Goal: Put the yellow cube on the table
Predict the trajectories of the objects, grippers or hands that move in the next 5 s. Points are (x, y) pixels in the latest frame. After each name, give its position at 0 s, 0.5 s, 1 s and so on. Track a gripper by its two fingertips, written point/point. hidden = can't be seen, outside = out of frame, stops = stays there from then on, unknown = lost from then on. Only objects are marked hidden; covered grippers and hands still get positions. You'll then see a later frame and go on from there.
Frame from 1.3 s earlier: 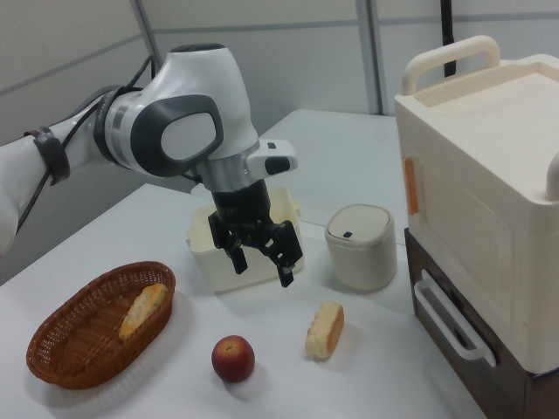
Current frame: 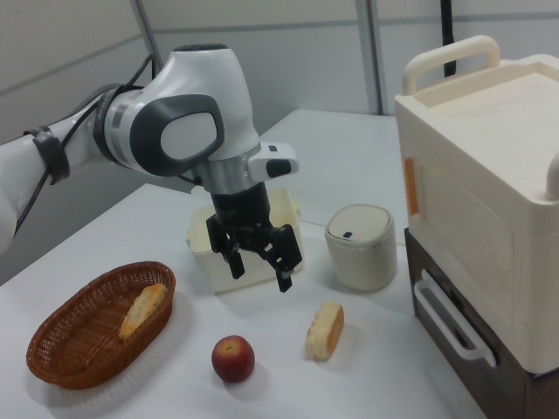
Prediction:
yellow cube: hidden hidden hidden hidden hidden hidden hidden hidden hidden (368, 401) (305, 347)
gripper: (285, 289)/(242, 277) (285, 289)/(242, 277) (285, 289)/(242, 277) (285, 289)/(242, 277) (293, 293)/(249, 280) (350, 350)/(296, 330) outside/(354, 416) outside outside outside/(353, 410) (314, 341)/(284, 333)

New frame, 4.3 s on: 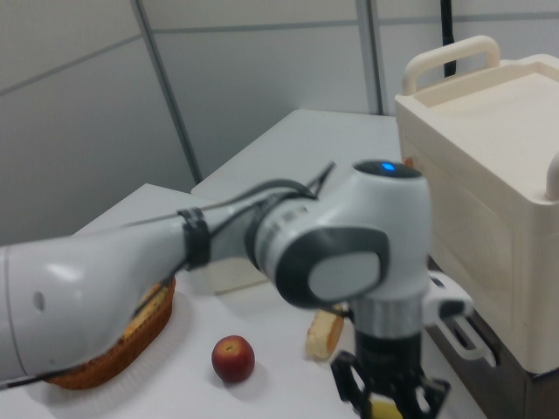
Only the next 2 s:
yellow cube: (387, 417) (325, 364) (275, 324) (279, 348) (283, 368)
gripper: outside (336, 361)/(304, 352) (284, 318)/(250, 310) (280, 291)/(234, 281) (289, 288)/(243, 277)

